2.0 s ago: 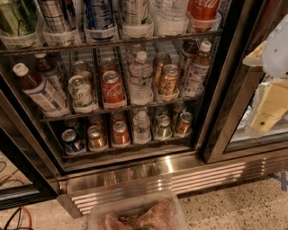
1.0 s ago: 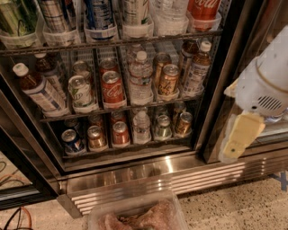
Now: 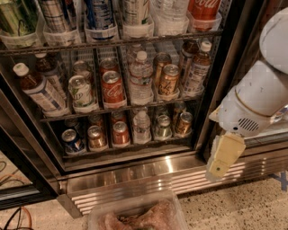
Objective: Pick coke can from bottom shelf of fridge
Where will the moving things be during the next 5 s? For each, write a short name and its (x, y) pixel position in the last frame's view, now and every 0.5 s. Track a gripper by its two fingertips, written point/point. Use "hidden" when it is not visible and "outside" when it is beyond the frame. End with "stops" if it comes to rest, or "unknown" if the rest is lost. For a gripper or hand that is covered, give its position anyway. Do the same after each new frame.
gripper with yellow fingers: (212, 178)/(210, 117) (190, 194)/(202, 134) (175, 203)/(195, 147) (162, 207)/(188, 158) (150, 211)/(181, 168) (138, 205)/(169, 168) (126, 199)/(157, 167) (125, 198)/(156, 168) (120, 200)/(151, 172) (121, 188)/(149, 165) (119, 174)/(147, 156)

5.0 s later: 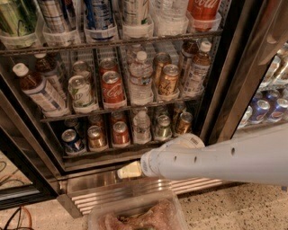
gripper with yellow fingers: (119, 174)/(147, 156) (117, 172)/(145, 154) (113, 167)/(140, 150) (109, 158)/(135, 144) (109, 154)/(134, 141) (107, 152)/(131, 138) (107, 147)/(130, 134) (104, 140)/(126, 129) (104, 137)/(126, 127) (106, 135)/(127, 124) (107, 133)/(128, 123)

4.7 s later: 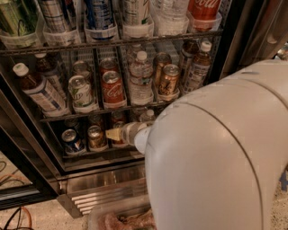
red coke can: (120, 134) (120, 134) (120, 134) (121, 133) (121, 133) (121, 131) (122, 132) (123, 134) (123, 136) (124, 150) (119, 159)
red coke can: (118, 122) (118, 122) (118, 122) (118, 122) (118, 122) (118, 122) (119, 124) (119, 126) (119, 127) stops
gripper with yellow fingers: (106, 134)/(127, 124) (107, 133)/(128, 123) (109, 132)/(128, 123) (111, 131)/(127, 124) (112, 130)/(127, 123) (112, 127)/(127, 121) (112, 126)/(128, 120) (114, 127)/(129, 122) (114, 129)/(130, 123) (113, 141)/(130, 136) (107, 150)/(126, 145)

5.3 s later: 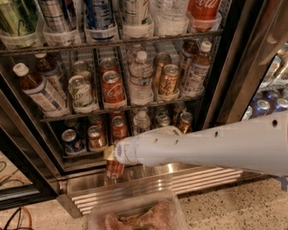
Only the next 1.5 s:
red coke can: (116, 164) (113, 175) (111, 189) (109, 198)
gripper with yellow fingers: (104, 154)/(124, 149) (101, 163)/(122, 159) (99, 175)/(120, 171) (97, 183)/(118, 179)

